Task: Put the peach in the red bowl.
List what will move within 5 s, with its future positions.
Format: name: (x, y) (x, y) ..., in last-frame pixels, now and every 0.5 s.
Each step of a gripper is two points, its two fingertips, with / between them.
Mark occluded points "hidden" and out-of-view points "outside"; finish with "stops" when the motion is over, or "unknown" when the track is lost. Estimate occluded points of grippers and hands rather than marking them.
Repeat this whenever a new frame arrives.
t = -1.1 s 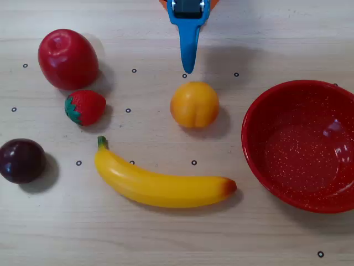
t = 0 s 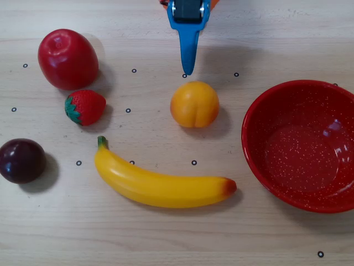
blue robot gripper: (188, 74)/(188, 69) (187, 74)/(188, 65) (186, 73)/(187, 60) (192, 92)/(190, 67) (203, 124)/(196, 80) (208, 141)/(199, 88) (209, 148)/(199, 90) (209, 150)/(199, 92) (209, 150)/(198, 92) (208, 149)/(197, 92) (203, 147)/(195, 94)

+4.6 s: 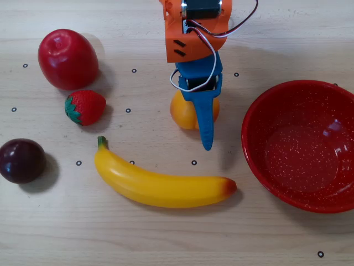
yellow-orange peach: (195, 107) (194, 110) (194, 112) (194, 112) (194, 112) (192, 107) (188, 90) (212, 100) (255, 132) (299, 164) (311, 174)
blue robot gripper: (208, 149)/(197, 92) (201, 146)/(194, 94) (196, 144)/(192, 96) (196, 143)/(191, 96) (196, 143)/(191, 96) (193, 137)/(190, 92) (183, 123)/(185, 77) (213, 118)/(207, 76) (272, 121)/(248, 88) (331, 125)/(289, 100) (311, 112)/(276, 95)

